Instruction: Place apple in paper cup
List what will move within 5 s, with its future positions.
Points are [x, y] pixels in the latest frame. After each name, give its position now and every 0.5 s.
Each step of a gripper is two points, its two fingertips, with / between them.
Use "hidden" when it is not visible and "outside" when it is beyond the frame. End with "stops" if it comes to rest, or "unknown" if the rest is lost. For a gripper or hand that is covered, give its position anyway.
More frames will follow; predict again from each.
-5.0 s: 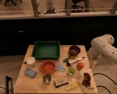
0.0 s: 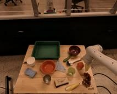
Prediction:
red apple: [80, 66] [80, 66] [80, 66] [80, 66] [81, 66] [81, 66] [82, 66] [81, 65] [81, 63] [81, 62] [80, 60]
robot's right gripper: [87, 71]/[81, 61] [87, 71]/[82, 61] [86, 71]/[81, 61] [84, 71]/[79, 62] [82, 68]/[81, 65] [82, 66]/[81, 66] [82, 66]/[82, 66] [82, 66]/[82, 65] [82, 64]/[82, 63] [81, 61]/[81, 61] [80, 61]/[79, 59]

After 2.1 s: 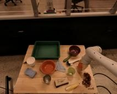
red apple: [81, 66] [82, 66] [82, 66] [81, 64] [81, 63] [81, 62] [80, 60] [78, 59] [75, 58] [73, 57] [71, 56]
robot's right gripper: [82, 67]/[81, 66] [82, 66]/[81, 66] [82, 66]/[81, 66] [82, 65]/[82, 65] [82, 63]/[81, 62] [81, 61]/[80, 60] [79, 60]/[78, 59] [78, 59]/[77, 58] [76, 57]/[75, 56] [73, 56]/[73, 55] [71, 54]/[70, 53]

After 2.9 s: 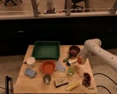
red apple: [80, 60] [78, 59] [76, 58] [73, 58] [71, 57] [69, 56] [67, 55] [64, 54] [62, 53] [60, 52] [57, 51]
robot's right gripper: [80, 61]/[79, 59] [78, 59]/[77, 58] [76, 57]/[76, 57] [73, 56]/[73, 55] [71, 54]/[70, 54] [69, 53]/[68, 52] [67, 52]/[67, 51] [64, 51]/[63, 50] [62, 51]/[61, 50] [59, 50]/[59, 49] [57, 50]/[56, 49]

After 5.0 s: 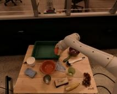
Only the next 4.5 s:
red apple: [57, 51] [55, 51] [52, 51] [49, 52] [47, 52] [44, 52] [42, 52] [39, 52] [36, 52] [34, 53]
robot's right gripper: [57, 50]/[56, 49] [53, 50]/[53, 49] [50, 49]/[49, 49] [46, 49]/[46, 48] [43, 50]/[43, 49] [40, 51]/[39, 50] [37, 51]/[37, 50] [35, 51]/[34, 50] [34, 51]/[33, 51] [33, 52]/[33, 51]

